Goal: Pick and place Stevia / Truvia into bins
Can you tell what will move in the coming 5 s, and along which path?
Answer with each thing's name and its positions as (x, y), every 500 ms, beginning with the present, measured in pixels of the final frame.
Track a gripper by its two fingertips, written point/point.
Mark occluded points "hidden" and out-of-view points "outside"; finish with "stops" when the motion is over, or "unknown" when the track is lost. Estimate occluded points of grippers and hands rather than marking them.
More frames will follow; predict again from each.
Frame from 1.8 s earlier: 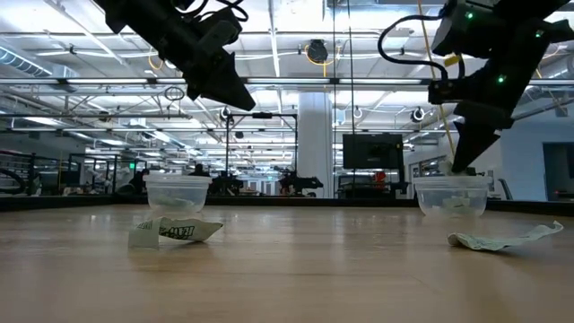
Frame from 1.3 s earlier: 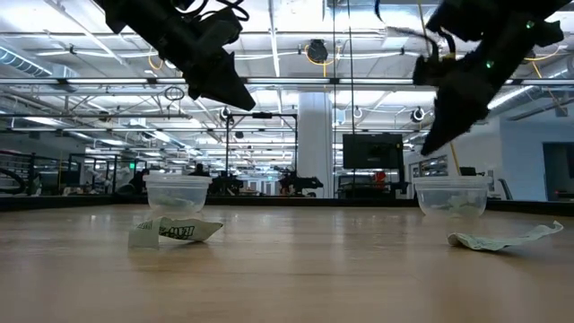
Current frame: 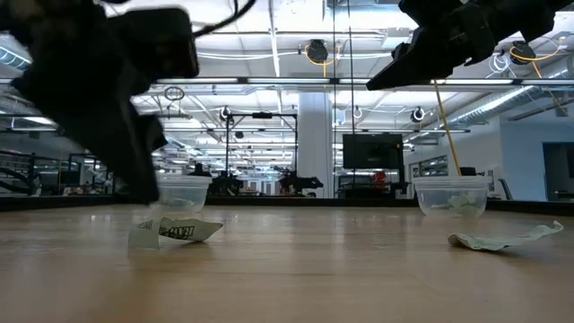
folded printed Stevia packet: (174, 231) (181, 186) (189, 140) (194, 111) (190, 146) (186, 181) (185, 201) stops
crumpled green sweetener packet: (504, 240) (504, 240) (504, 240) (504, 240) (504, 240) (504, 240) (504, 240) (504, 240) (504, 240) (479, 209) (448, 170)
robot's left gripper: (156, 190)/(141, 174) (153, 235)/(137, 227) (163, 230)/(162, 229) (180, 100)/(180, 100) (173, 169)/(174, 170) (183, 180)/(184, 180) (181, 179)/(186, 180) (188, 174)/(194, 174) (220, 109)/(225, 106) (221, 104)/(226, 100) (221, 104)/(226, 100)
robot's right gripper: (373, 83)/(370, 85) (371, 78)/(367, 79) (371, 78)/(367, 79) (365, 67)/(362, 68) (362, 60)/(359, 62) (362, 59)/(359, 61) (364, 62)/(360, 64) (382, 58)/(369, 66) (468, 175)/(425, 180) (491, 261)/(446, 253) (435, 239)/(427, 237)

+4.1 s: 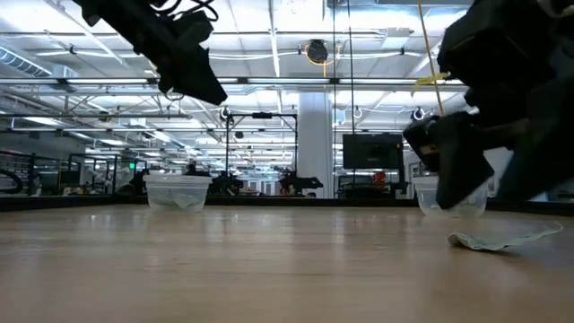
crumpled green sweetener packet: (504, 240) (473, 201) (441, 163) (420, 141) (442, 184) (450, 201) stops
robot's left gripper: (222, 103)/(227, 99) (221, 104)/(226, 100) (221, 104)/(226, 100) (221, 104)/(226, 100) (221, 104)/(226, 100) (221, 104)/(227, 99) (158, 84)/(162, 77) (122, 73)/(123, 64) (148, 55)/(140, 44) (148, 66)/(140, 56) (148, 79)/(140, 68)
robot's right gripper: (485, 190)/(438, 194) (479, 259)/(441, 250) (434, 223)/(429, 222) (423, 120)/(423, 119) (447, 147)/(447, 143) (436, 145)/(437, 142) (464, 111)/(462, 115) (447, 73)/(440, 87) (458, 62)/(445, 78) (467, 66)/(451, 81) (472, 86)/(455, 96)

